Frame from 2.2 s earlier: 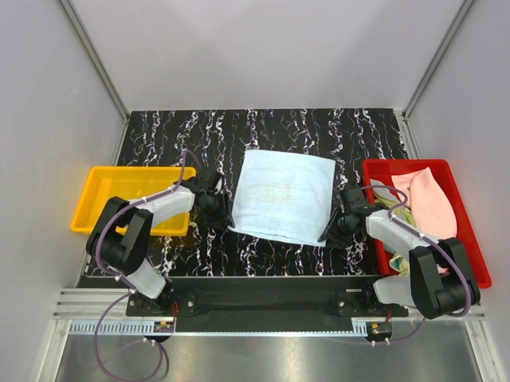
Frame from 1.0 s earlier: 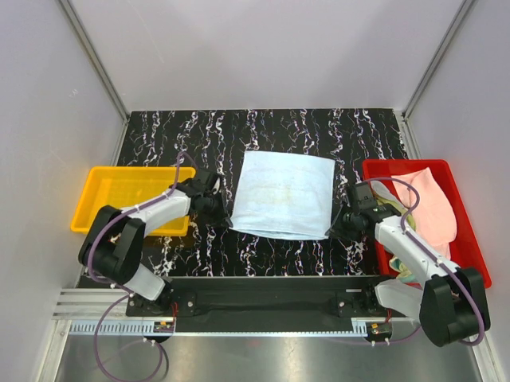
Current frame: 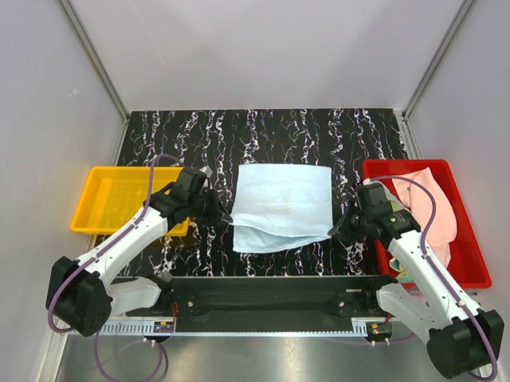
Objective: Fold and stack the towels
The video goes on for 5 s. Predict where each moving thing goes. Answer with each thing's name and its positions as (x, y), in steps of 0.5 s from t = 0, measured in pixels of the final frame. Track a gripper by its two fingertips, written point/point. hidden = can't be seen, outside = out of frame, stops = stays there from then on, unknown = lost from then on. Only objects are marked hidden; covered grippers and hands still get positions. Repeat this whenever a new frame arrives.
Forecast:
robot's left gripper: (231, 220)/(231, 220) (230, 246)/(230, 246) (232, 252)/(241, 247) (235, 252)/(241, 249) (246, 251)/(247, 250) (231, 250)/(231, 250) (227, 243)/(227, 243) (235, 228)/(235, 228) (241, 255)/(243, 254) (226, 251)/(238, 248) (230, 252)/(240, 249)
robot's right gripper: (331, 234)/(331, 234) (331, 240)/(331, 240) (331, 240)/(331, 240) (331, 240)/(331, 240) (330, 239)/(330, 239) (327, 237)/(327, 237) (323, 236)/(323, 236) (323, 216)/(323, 216) (325, 235)/(325, 235) stops

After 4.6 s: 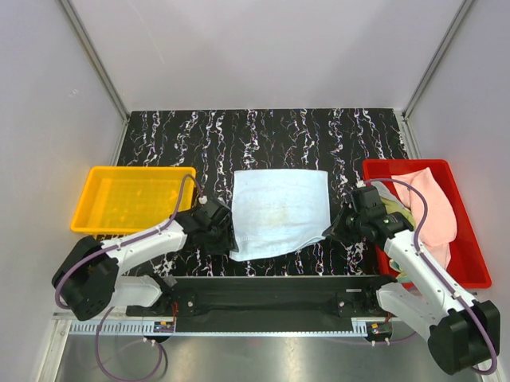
light blue towel: (280, 213) (279, 213) (278, 212) (277, 201) (275, 174) (273, 147) (272, 152) (272, 182) (273, 202) stops
robot's left gripper: (224, 252)/(237, 249) (232, 251)/(238, 250) (233, 251)/(233, 251) (232, 208)/(232, 208) (232, 198)/(232, 198) (231, 137)/(231, 137) (230, 135)/(230, 135) (231, 236)/(231, 236) (216, 223)/(228, 221) (213, 156)/(225, 155) (218, 154)/(229, 155)
robot's right gripper: (325, 235)/(325, 235) (324, 235)/(324, 235) (324, 235)/(324, 235) (324, 207)/(324, 207) (330, 197)/(330, 197) (319, 136)/(319, 136) (331, 127)/(331, 127) (325, 232)/(325, 232) (323, 226)/(329, 229) (303, 165)/(312, 165) (309, 150)/(316, 149)

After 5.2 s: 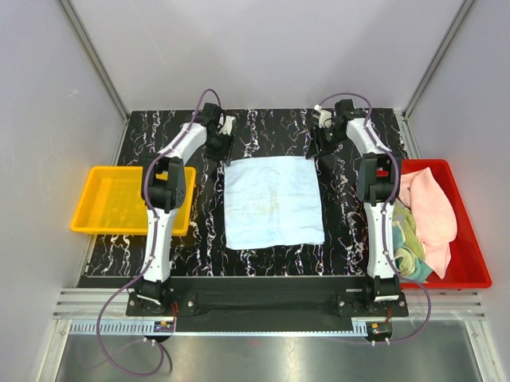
light blue towel: (273, 202) (273, 202) (273, 202) (273, 202) (273, 202) (271, 191) (270, 187) (270, 190) (270, 196) (269, 202) (269, 204)
robot's left gripper: (219, 162)/(228, 164) (223, 161)/(224, 161) (226, 161)/(226, 161) (226, 161)/(226, 161) (227, 160)/(227, 160) (228, 144)/(228, 144) (225, 145)/(225, 145) (219, 154)/(219, 154) (220, 186)/(220, 186) (221, 188)/(221, 188) (219, 205)/(219, 205)
robot's right gripper: (307, 158)/(312, 158) (310, 157)/(310, 157) (309, 157)/(312, 156) (311, 157)/(315, 156) (312, 158)/(312, 158) (315, 150)/(315, 150) (320, 144)/(320, 144) (321, 159)/(321, 159) (313, 193)/(313, 193) (316, 195)/(316, 195) (319, 202)/(319, 202)

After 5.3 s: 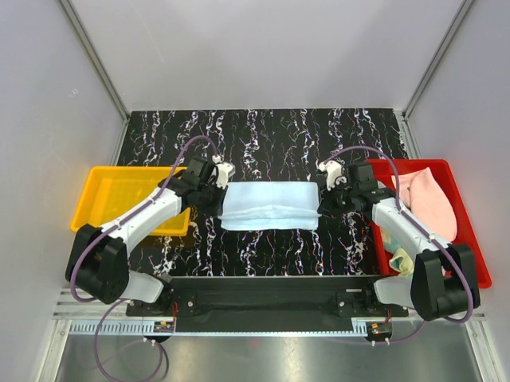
robot's left gripper: (220, 212)/(221, 212) (221, 207)/(227, 209) (224, 227)/(228, 227) (226, 210)/(234, 209) (225, 228)/(233, 228) (215, 212)/(227, 211) (213, 214)/(225, 211) (215, 211)/(227, 209) (221, 209)/(229, 207) (230, 209)/(230, 209) (223, 213)/(223, 213)
robot's right gripper: (318, 211)/(319, 210) (315, 201)/(318, 200) (317, 222)/(318, 222) (312, 211)/(313, 211) (302, 227)/(302, 227) (307, 223)/(309, 224) (314, 233)/(317, 233) (314, 218)/(320, 220) stops

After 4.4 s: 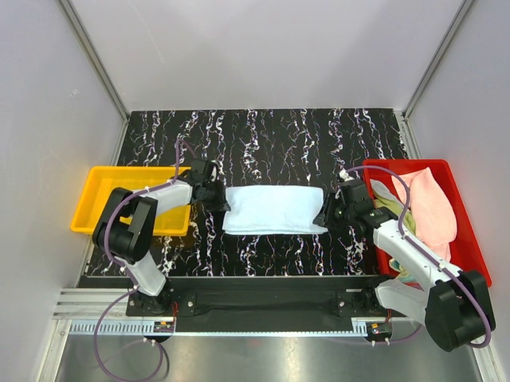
light blue towel: (274, 210) (272, 212) (271, 213) (256, 210) (239, 207) (206, 203) (172, 202) (149, 203) (140, 204) stops
robot's left gripper: (229, 209)/(229, 209) (224, 214)/(224, 214) (218, 217)/(226, 215) (225, 218)/(227, 217) (212, 199)/(212, 199) (158, 192)/(158, 192) (118, 192)/(118, 192) (102, 196)/(102, 196) (101, 198)/(101, 198) (84, 192)/(100, 188) (176, 164)/(204, 162)
robot's right gripper: (314, 222)/(321, 223) (314, 220)/(321, 222) (315, 219)/(322, 220) (316, 218)/(323, 220) (316, 218)/(323, 220) (316, 218)/(324, 220) (316, 217)/(324, 218) (317, 216)/(325, 217) (316, 216)/(324, 217) (314, 216)/(326, 218) (336, 172)/(361, 180)

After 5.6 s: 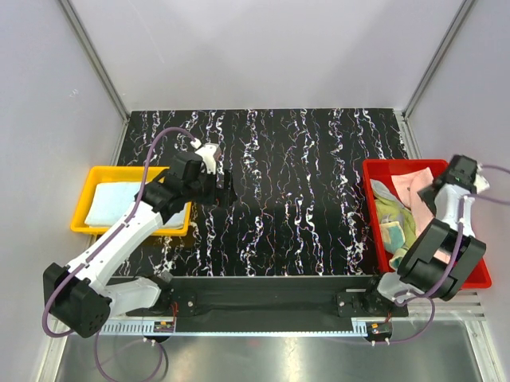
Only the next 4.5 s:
pink towel: (426, 215) (426, 212) (402, 196) (296, 180) (277, 224) (277, 224) (277, 224) (278, 223) (278, 229) (277, 229)
green and grey towel: (395, 218) (395, 218) (397, 219) (403, 224) (418, 233) stops
robot's left gripper: (211, 192)/(236, 198) (210, 192)/(235, 197) (203, 188)/(229, 191) (197, 185)/(223, 187) (215, 190)/(238, 192) (225, 179)/(246, 179) (224, 184)/(244, 183) (225, 185)/(245, 183) (238, 193)/(255, 190) (243, 211)/(259, 208)
robot's right gripper: (424, 201)/(434, 214) (418, 217)/(418, 217) (421, 141)/(421, 141) (304, 195)/(304, 195) (299, 183)/(307, 184) (278, 171)/(283, 171) (278, 177)/(278, 177) (284, 180)/(284, 180) (276, 209)/(278, 209) (273, 201)/(279, 200)

